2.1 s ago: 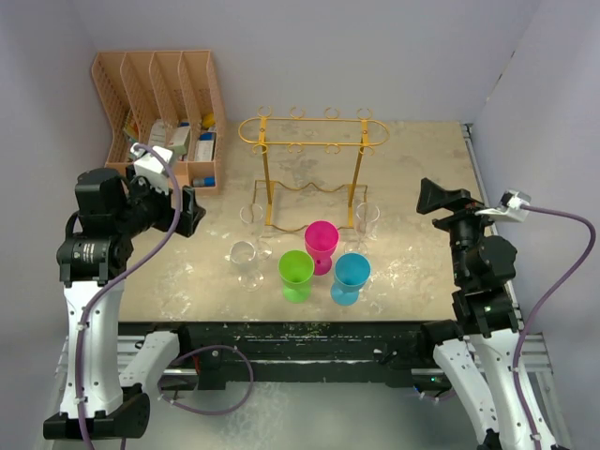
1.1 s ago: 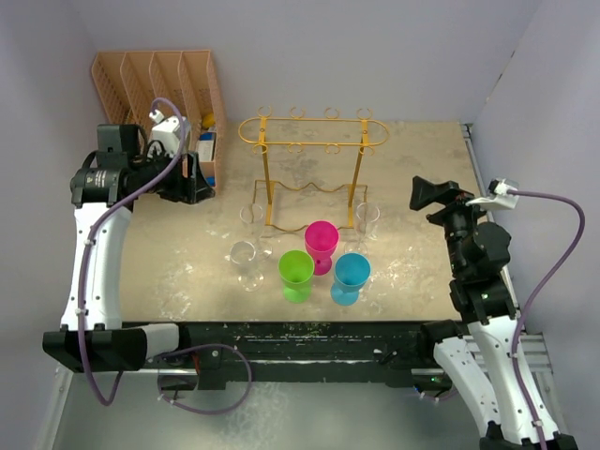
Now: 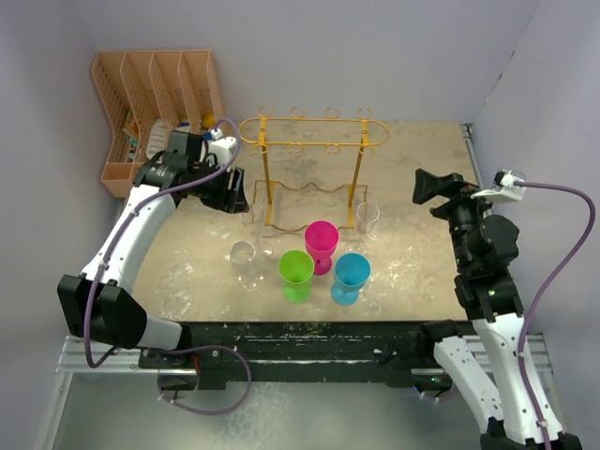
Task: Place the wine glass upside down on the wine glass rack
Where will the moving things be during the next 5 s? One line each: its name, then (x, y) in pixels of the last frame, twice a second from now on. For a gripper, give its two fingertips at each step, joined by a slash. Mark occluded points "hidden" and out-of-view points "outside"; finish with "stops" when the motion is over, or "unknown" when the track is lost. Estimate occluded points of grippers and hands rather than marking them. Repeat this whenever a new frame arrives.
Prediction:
clear wine glass: (256, 232) (253, 232) (243, 228) (188, 127) (193, 60) (267, 65) (316, 81) (338, 88) (346, 90) (363, 72) (425, 55)
robot's left gripper: (234, 203)/(249, 209) (238, 212)/(247, 215) (227, 211)/(227, 211) (164, 125)/(165, 125) (165, 73)/(165, 73) (232, 119)/(233, 119) (290, 127)/(290, 127) (304, 135)/(304, 135) (312, 141)/(312, 141) (300, 137)/(325, 129) (266, 122)/(290, 119)
robot's right gripper: (419, 169)/(451, 180) (419, 168)/(451, 179) (419, 168)/(451, 179) (412, 163)/(444, 171) (387, 154)/(415, 143) (374, 120)/(385, 105) (371, 100)/(367, 80) (353, 83)/(349, 67) (346, 72)/(346, 71) (355, 54)/(355, 53) (429, 9)/(430, 9)

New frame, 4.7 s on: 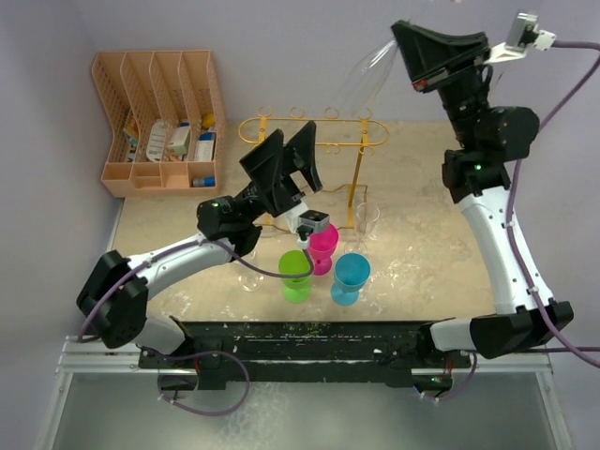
clear wine glass: (392, 53) (447, 56) (431, 120) (431, 135) (425, 142) (413, 139) (401, 137) (390, 133) (380, 129) (367, 134) (365, 135)
robot's left gripper: (284, 134)/(313, 124) (236, 69)/(260, 89) (135, 48)/(191, 84) (151, 103)/(197, 133) (162, 120)/(204, 148) (160, 133)/(198, 158) (149, 138)/(190, 164) (144, 142)/(186, 168) (145, 147)/(186, 172) (149, 148)/(189, 173) (152, 146)/(192, 171)
robot's right gripper: (398, 22)/(398, 21) (446, 41)/(447, 41) (428, 100)/(430, 100) (425, 121)/(426, 121) (431, 125)/(432, 126) (425, 122)/(426, 122) (397, 119)/(398, 119) (389, 98)/(390, 98) (373, 112)/(373, 111) (362, 118)/(362, 117) (361, 120)/(361, 119)

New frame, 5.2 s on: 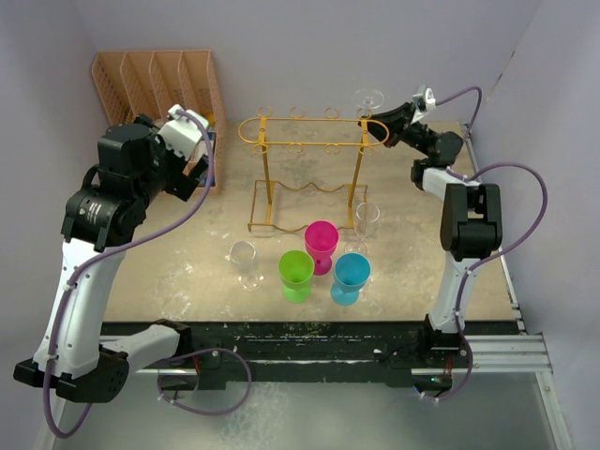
clear wine glass: (365, 136) (365, 138) (368, 134) (371, 132) (375, 137) (378, 135) (380, 131) (370, 126) (363, 125) (360, 126) (363, 132)
robot's left gripper: (153, 145)/(192, 171) (156, 146)/(194, 171) (159, 147)/(196, 172) (176, 147)/(210, 173) (179, 137)/(213, 165) (172, 140)/(207, 168) (172, 143)/(207, 170) (182, 145)/(214, 172) stops
robot's right gripper: (360, 120)/(361, 119) (360, 123)/(361, 122) (363, 117)/(363, 116) (367, 115)/(367, 114) (376, 120)/(377, 119) (380, 127)/(381, 126) (377, 116)/(378, 115) (372, 110)/(372, 109) (365, 104)/(365, 103) (358, 117)/(358, 116) (364, 116)/(365, 115)

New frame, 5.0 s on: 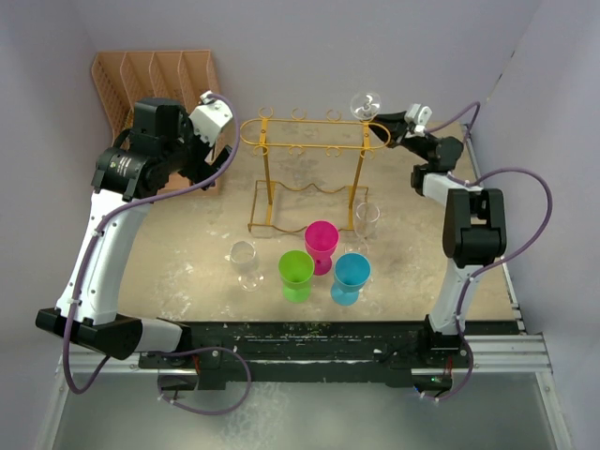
clear wine glass: (363, 131) (362, 136) (362, 140) stops
robot's left gripper: (184, 142)/(216, 169) (184, 141)/(216, 168) (184, 140)/(216, 166) (184, 140)/(216, 166) (185, 143)/(217, 170) (183, 150)/(214, 180) (183, 170)/(214, 201) (171, 184)/(205, 214) (164, 191)/(200, 219) (161, 192)/(198, 220) (161, 195)/(197, 224)
robot's right gripper: (363, 116)/(364, 115) (364, 120)/(364, 119) (362, 127)/(363, 124) (360, 135)/(364, 124) (364, 146)/(379, 114) (402, 143)/(431, 122) (415, 123)/(454, 121) (402, 165)/(426, 167) (371, 196)/(384, 197) (372, 203)/(385, 205) (377, 198)/(389, 199)

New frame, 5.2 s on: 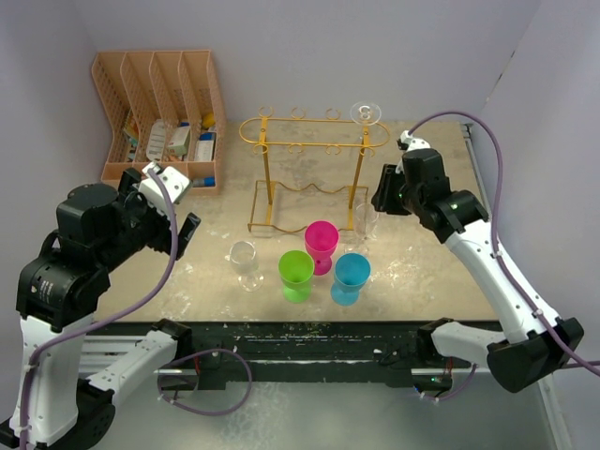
clear wine glass: (363, 230) (363, 230) (374, 219) (435, 162) (454, 55) (368, 30) (340, 27) (302, 35) (282, 43) (275, 45) (272, 48)
robot's left gripper: (160, 196)/(197, 224) (161, 198)/(197, 226) (163, 193)/(199, 223) (172, 176)/(210, 202) (216, 102)/(249, 126) (257, 67)/(280, 62) (288, 51)/(297, 32) (273, 25)/(277, 9) (273, 24)/(276, 9) (272, 18)/(274, 14) (271, 21)/(271, 19)
robot's right gripper: (374, 199)/(386, 200) (373, 212)/(379, 212) (389, 206)/(390, 206) (458, 163)/(459, 163) (489, 67)/(490, 68) (406, 43)/(407, 42) (353, 49)/(354, 48) (340, 53)/(342, 53) (309, 67)/(311, 66) (295, 74)/(296, 73) (296, 86)/(297, 85)

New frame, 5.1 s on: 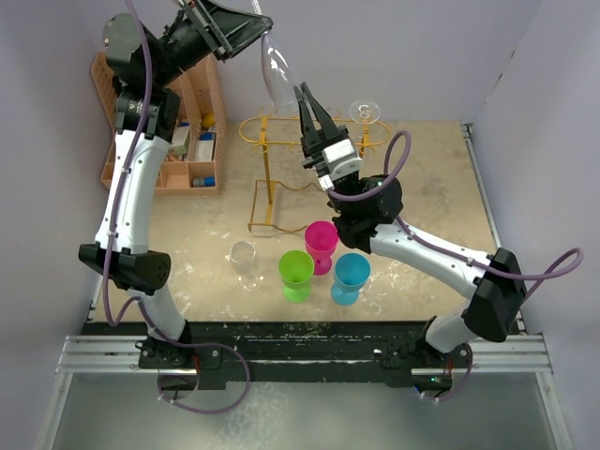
clear wine glass: (271, 49) (258, 45) (229, 44) (192, 61) (218, 92) (240, 108) (258, 122) (263, 129) (263, 131) (264, 128) (265, 126)
robot's left gripper: (268, 19)/(269, 18) (254, 4)/(254, 4) (233, 16)/(233, 16) (202, 46)/(202, 46) (214, 77)/(214, 77) (245, 93)/(245, 93) (261, 104)/(261, 104) (263, 117)/(263, 117) (262, 118)/(262, 118) (264, 114)/(264, 114) (270, 117)/(270, 117)
robot's right gripper: (294, 87)/(295, 86) (261, 119)/(289, 98) (281, 134)/(324, 104) (331, 148)/(380, 114) (348, 164)/(394, 137) (348, 150)/(396, 129) (330, 151)/(375, 128) (316, 148)/(361, 124) (311, 148)/(354, 124) (300, 150)/(342, 125) (296, 150)/(337, 125)

